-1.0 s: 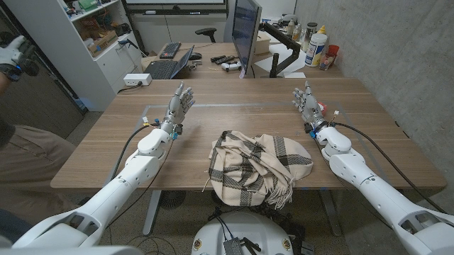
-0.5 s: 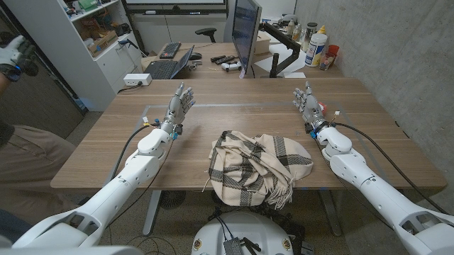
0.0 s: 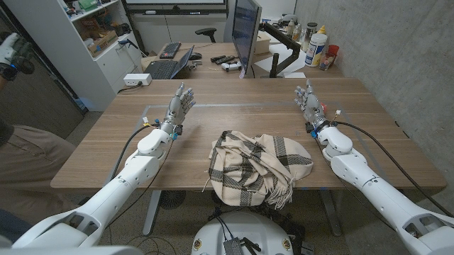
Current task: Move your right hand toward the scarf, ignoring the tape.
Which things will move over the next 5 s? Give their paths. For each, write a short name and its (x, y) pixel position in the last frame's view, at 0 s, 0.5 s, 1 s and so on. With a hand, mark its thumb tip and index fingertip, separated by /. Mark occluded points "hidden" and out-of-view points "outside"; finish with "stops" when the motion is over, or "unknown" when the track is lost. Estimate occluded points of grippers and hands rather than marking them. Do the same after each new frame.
left robot hand: (183, 84)/(191, 89) (184, 84)/(192, 89) (184, 84)/(192, 89) (184, 83)/(192, 89) (184, 83)/(192, 89) (186, 83)/(193, 89) (188, 84)/(195, 89) (189, 84)/(196, 89) (190, 85)/(197, 90) stops
right robot hand: (308, 80)/(298, 87) (308, 79)/(299, 86) (307, 79)/(299, 85) (305, 77)/(300, 83) (303, 76)/(298, 81) (298, 77)/(294, 79) (293, 80)/(290, 81) (285, 86)/(284, 84) (277, 93)/(279, 89) (270, 100)/(273, 94) (266, 107)/(270, 98)

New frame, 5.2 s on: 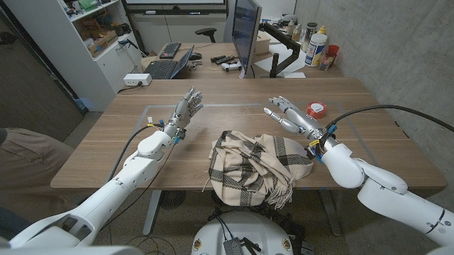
right robot hand: (265, 109)/(270, 100) (260, 115)/(266, 103) (257, 119)/(262, 107) (254, 123)/(261, 110) (254, 126)/(261, 114) (253, 128)/(261, 118) (254, 130)/(261, 121) (254, 132)/(262, 123) (255, 134)/(263, 125) stops

